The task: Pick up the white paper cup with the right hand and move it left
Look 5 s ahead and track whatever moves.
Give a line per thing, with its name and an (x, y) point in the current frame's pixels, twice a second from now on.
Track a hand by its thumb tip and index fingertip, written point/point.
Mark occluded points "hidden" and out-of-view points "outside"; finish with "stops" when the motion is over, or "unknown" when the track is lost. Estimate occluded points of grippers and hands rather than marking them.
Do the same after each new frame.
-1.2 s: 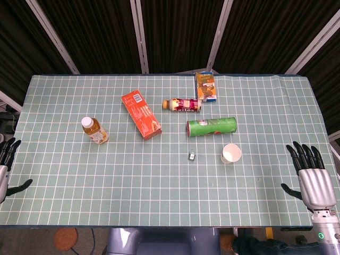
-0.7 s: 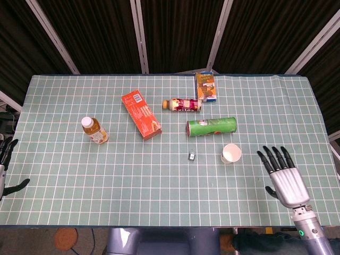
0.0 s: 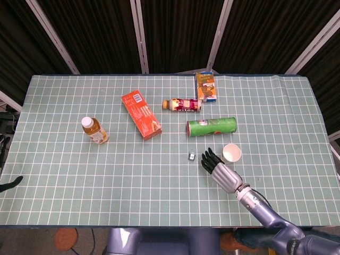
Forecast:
white paper cup: (231, 154) (232, 154) (233, 154) (221, 160) (222, 167) (223, 166) (225, 164) (226, 165) (227, 165) (227, 165) (217, 161)
left robot hand: (22, 177)/(10, 138) (25, 176)/(13, 137) (25, 176)/(14, 137) (27, 177)/(15, 138) stops
right robot hand: (229, 171)/(202, 161) (246, 163)/(215, 150) (239, 162)/(218, 150) (223, 167)/(209, 148) (224, 174)/(212, 154) (233, 177)/(212, 153) (227, 180)/(203, 163) (233, 175)/(205, 161) (234, 174)/(208, 161) (230, 173)/(208, 162) (215, 168)/(201, 154)

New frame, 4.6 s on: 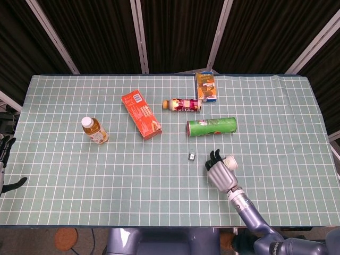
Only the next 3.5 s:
white paper cup: (226, 165) (214, 160) (202, 152) (189, 149) (187, 151) (193, 154) stops
right robot hand: (228, 172)/(208, 162) (212, 167)/(199, 152) (197, 159)/(191, 141) (183, 155)/(180, 138) (181, 157)/(178, 139) (186, 158)/(182, 135) (194, 168)/(191, 133) (251, 172)/(250, 134)

